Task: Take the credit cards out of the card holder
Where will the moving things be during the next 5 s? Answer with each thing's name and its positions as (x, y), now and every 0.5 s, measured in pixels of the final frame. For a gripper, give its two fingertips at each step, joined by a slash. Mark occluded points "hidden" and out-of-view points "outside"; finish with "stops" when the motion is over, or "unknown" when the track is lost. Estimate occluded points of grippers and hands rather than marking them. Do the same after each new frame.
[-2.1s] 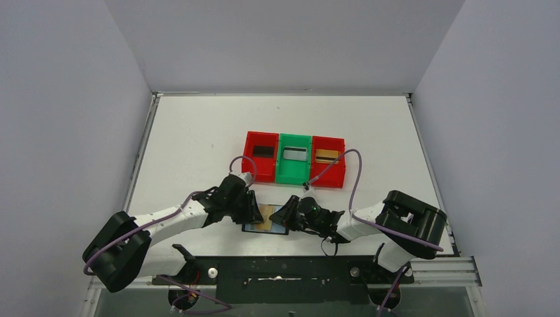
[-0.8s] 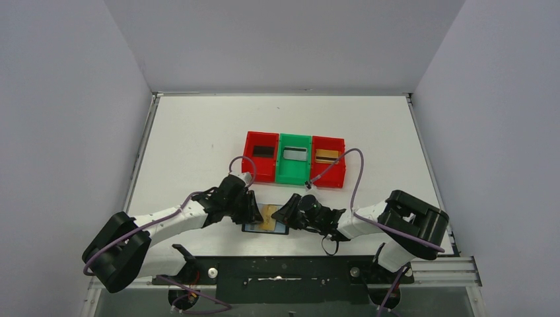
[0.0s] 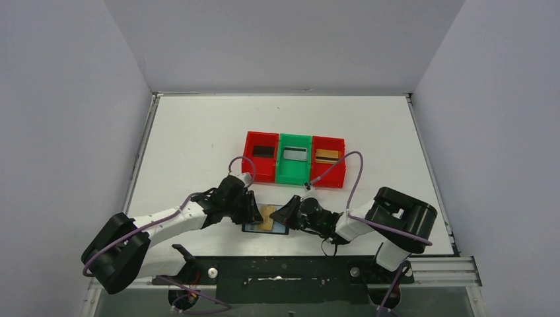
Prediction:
plain gold card: (268, 218) (269, 217) (275, 212) (275, 208) (286, 195) (319, 169) (322, 156) hidden hidden hidden hidden
left gripper: (263, 221)/(255, 223) (263, 221)/(255, 223) (260, 215)/(252, 219) (254, 197)/(245, 207) (240, 184)/(233, 201) (231, 183)/(230, 200) (231, 181)/(229, 200) (230, 180)/(228, 200) stops
right gripper: (270, 215)/(273, 219) (271, 214)/(275, 218) (278, 209)/(281, 213) (276, 207)/(280, 211) (287, 196)/(291, 201) (318, 174)/(321, 176) (321, 160)/(325, 161) (316, 156)/(319, 158) stops

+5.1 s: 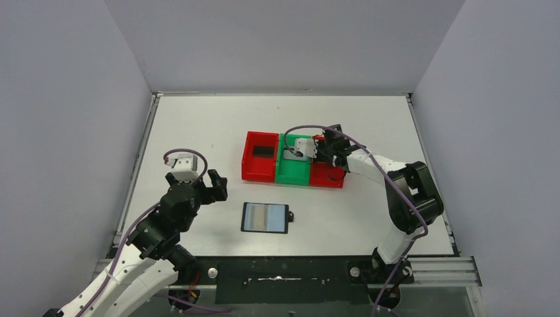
left gripper: (227, 180)/(226, 199) (227, 180)/(226, 199) (227, 180)/(226, 199) (227, 180)/(227, 199) (227, 181)/(227, 200) (227, 181)/(227, 201) (227, 181)/(227, 201) (227, 181)/(227, 200) (220, 179)/(223, 197) (209, 176)/(215, 192) (206, 175)/(214, 190)
right gripper: (317, 155)/(319, 159) (317, 154)/(319, 161) (319, 150)/(323, 162) (320, 145)/(330, 159) (321, 158)/(327, 169) (322, 160)/(330, 170) (322, 159)/(330, 167) (315, 160)/(323, 169) (279, 180)/(283, 192) (244, 209)/(250, 219) (239, 212)/(245, 222)

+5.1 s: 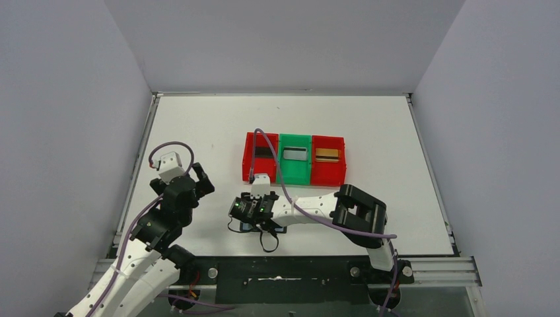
left gripper: (206, 174)/(213, 189) (207, 175)/(215, 190) (234, 184)/(230, 199) (247, 194)/(238, 207) (256, 205)/(244, 216) (265, 216)/(250, 224) (272, 217)/(258, 221) (279, 219)/(263, 221) (266, 204)/(252, 210) (247, 193)/(237, 201) (246, 203)/(236, 209)
right gripper: (238, 213)/(244, 222) (242, 214)/(248, 223) (261, 213)/(266, 220) (265, 213)/(270, 220) (265, 212)/(270, 219) (265, 212)/(270, 219) (270, 206)/(276, 214) (288, 206)/(294, 216) (290, 205)/(296, 217) (273, 206)/(278, 218) (258, 212)/(264, 220)

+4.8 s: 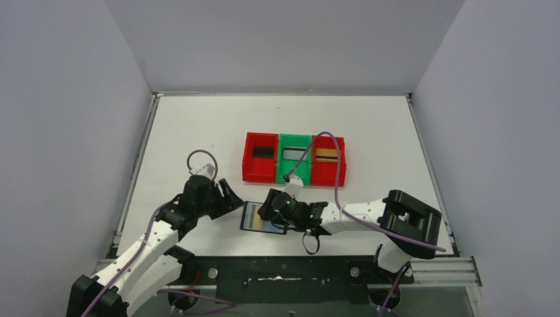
left gripper: (244, 202)/(235, 208) (248, 206)/(239, 211) (253, 210)/(243, 215) (260, 218)/(248, 222) (259, 214)/(248, 219) (263, 217)/(255, 221) (258, 215)/(251, 219) stops

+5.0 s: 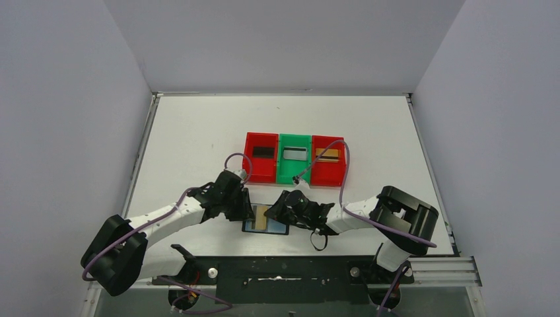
gold card with black stripe: (260, 218) (263, 218) (264, 219) (264, 219) (264, 219) (265, 219) (266, 219) (267, 219) (268, 219) (268, 219) (276, 215)
left gripper: (255, 217)/(248, 220) (255, 217)/(248, 220) (264, 211)/(257, 214) (259, 219)/(254, 221) (259, 219)/(254, 221) (259, 219)/(254, 221) (259, 220)/(254, 222) (259, 220)/(254, 222) (259, 220)/(254, 222) (258, 220)/(253, 222) (254, 215)/(248, 217)
right gripper: (264, 213)/(270, 219) (267, 213)/(272, 219) (269, 215)/(273, 220) (268, 215)/(273, 220) (264, 213)/(270, 219) (266, 213)/(271, 219) (269, 215)/(273, 220) (268, 215)/(272, 220) (269, 215)/(273, 220) (269, 215)/(273, 220) (277, 211)/(281, 215)

